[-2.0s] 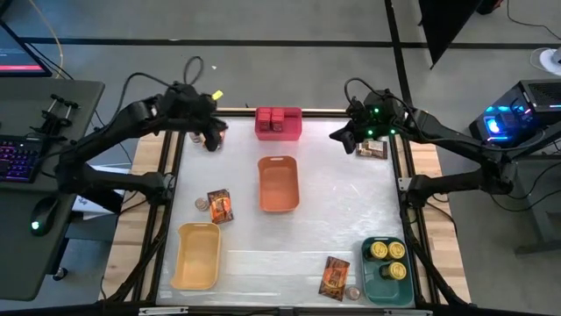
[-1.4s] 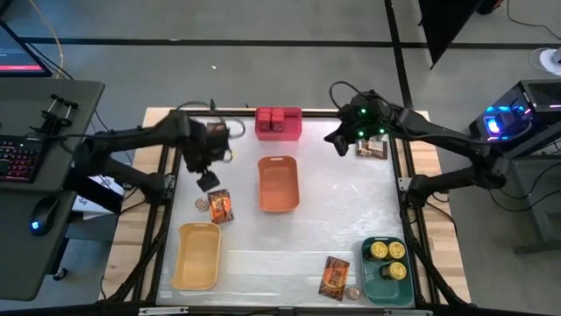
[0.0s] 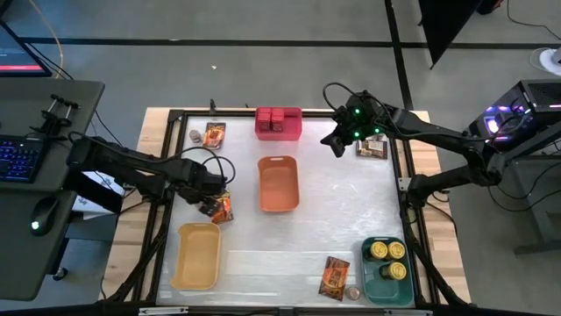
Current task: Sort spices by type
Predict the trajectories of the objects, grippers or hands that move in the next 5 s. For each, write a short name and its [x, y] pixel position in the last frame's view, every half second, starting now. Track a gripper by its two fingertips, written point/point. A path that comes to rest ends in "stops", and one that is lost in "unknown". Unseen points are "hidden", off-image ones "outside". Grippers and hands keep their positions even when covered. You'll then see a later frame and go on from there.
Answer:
small clear spice jar: [202, 205] hidden hidden [260, 161] hidden hidden hidden [267, 173] stops
robot's left gripper: [194, 201]/[206, 209] [199, 201]/[208, 208] [202, 197]/[207, 201] [258, 156]/[260, 163] [273, 162]/[273, 170] [267, 164]/[267, 175] [267, 161]/[267, 173] [238, 139]/[245, 149] [195, 128]/[206, 133] [196, 128]/[208, 131] [188, 129]/[205, 133]
robot's right gripper: [321, 142]/[321, 142] [321, 142]/[321, 142] [320, 142]/[320, 142] [313, 135]/[313, 135] [321, 126]/[321, 126] stops

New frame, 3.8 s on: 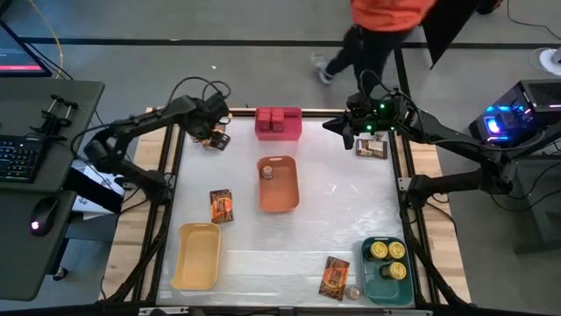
small clear spice jar: [195, 136] [195, 136] [195, 136] [195, 136] [195, 136] [196, 136] [198, 136] [201, 135] [202, 134] hidden [274, 153]
robot's left gripper: [204, 137]/[214, 143] [193, 128]/[205, 132] [190, 126]/[206, 130] [185, 124]/[203, 128] [186, 126]/[203, 129] [188, 129]/[205, 132] [192, 136]/[209, 138] [196, 135]/[207, 136] [198, 134]/[206, 135] [213, 117]/[219, 118] [274, 153]/[276, 159]

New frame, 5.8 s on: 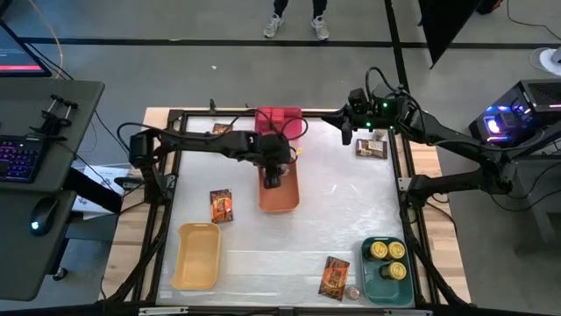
small clear spice jar: [283, 169] [280, 167] [279, 167] [281, 171] hidden hidden hidden hidden [287, 160] [278, 142] [281, 139]
robot's left gripper: [281, 162]/[282, 169] [278, 160]/[279, 168] [276, 158]/[276, 168] [277, 160]/[276, 172] [278, 156]/[280, 168] [282, 169]/[286, 180] [282, 165]/[287, 176] [281, 169]/[285, 179] [282, 161]/[285, 168] [274, 139]/[276, 147] [279, 138]/[281, 147]
robot's right gripper: [321, 117]/[321, 117] [322, 117]/[322, 117] [322, 116]/[322, 116] [322, 116]/[322, 116] [321, 116]/[322, 116] [318, 118]/[318, 118] [317, 115]/[317, 115] [317, 115]/[317, 115] [317, 115]/[317, 115] [305, 132]/[306, 129] [288, 142]/[292, 125]

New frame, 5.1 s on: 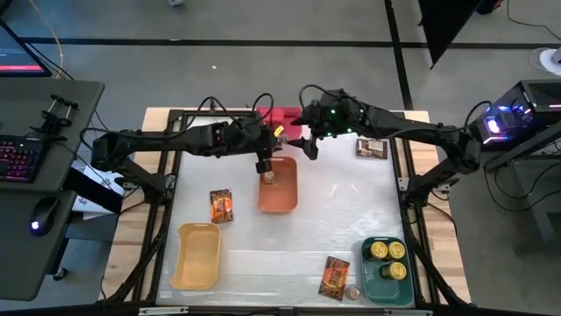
small clear spice jar: [281, 139] [282, 137] [283, 135] [284, 137] [285, 139] [284, 153] [283, 171] [280, 176] hidden hidden [284, 175]
robot's left gripper: [278, 135]/[280, 144] [280, 132]/[282, 141] [281, 131]/[283, 140] [276, 124]/[280, 142] [243, 114]/[254, 133] [237, 107]/[250, 121] [238, 87]/[248, 98] [236, 87]/[245, 99] [222, 79]/[232, 93] [214, 74]/[224, 89] [207, 65]/[219, 79]
robot's right gripper: [287, 143]/[291, 125] [284, 144]/[287, 126] [281, 141]/[283, 132] [282, 139]/[284, 130] [287, 140]/[288, 131] [287, 150]/[287, 141] [287, 177]/[286, 168] [284, 180]/[281, 171] [284, 178]/[282, 169] [282, 177]/[277, 162] [278, 165]/[274, 150]

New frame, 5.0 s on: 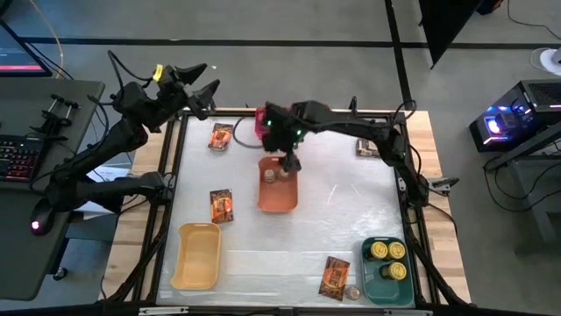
robot's left gripper: [207, 65]/[219, 79] [224, 69]/[235, 81] [225, 68]/[235, 79] [240, 78]/[244, 87] [245, 87]/[244, 99] [232, 70]/[232, 82] [230, 68]/[231, 79] stops
robot's right gripper: [278, 165]/[274, 150] [318, 139]/[318, 137] [373, 136]/[373, 136] [376, 130]/[376, 130] [380, 129]/[380, 129] [382, 131]/[382, 131] [383, 126]/[383, 126] [383, 130]/[383, 130] [377, 130]/[377, 130] [353, 127]/[353, 127] [336, 140]/[336, 140]

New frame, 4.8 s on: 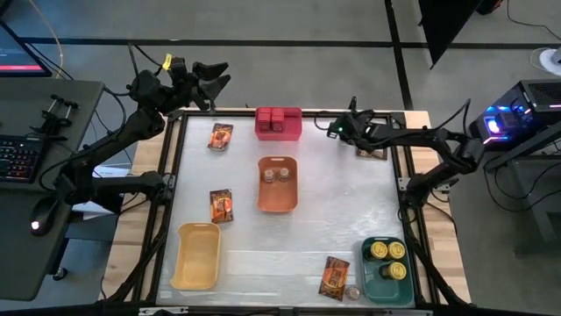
robot's left gripper: [228, 64]/[230, 75] [229, 66]/[230, 76] [234, 71]/[234, 83] [235, 73]/[235, 85] [235, 74]/[235, 87] [229, 77]/[228, 90] [229, 98]/[235, 110] [228, 122]/[238, 133] [231, 128]/[240, 139] stops
robot's right gripper: [344, 133]/[344, 133] [323, 158]/[323, 158] [316, 166]/[316, 166] [317, 154]/[318, 153] [308, 151]/[312, 148] [309, 173]/[315, 157] [315, 188]/[315, 170] [315, 192]/[315, 175] [316, 195]/[316, 179] [315, 198]/[315, 182] [315, 193]/[315, 182]

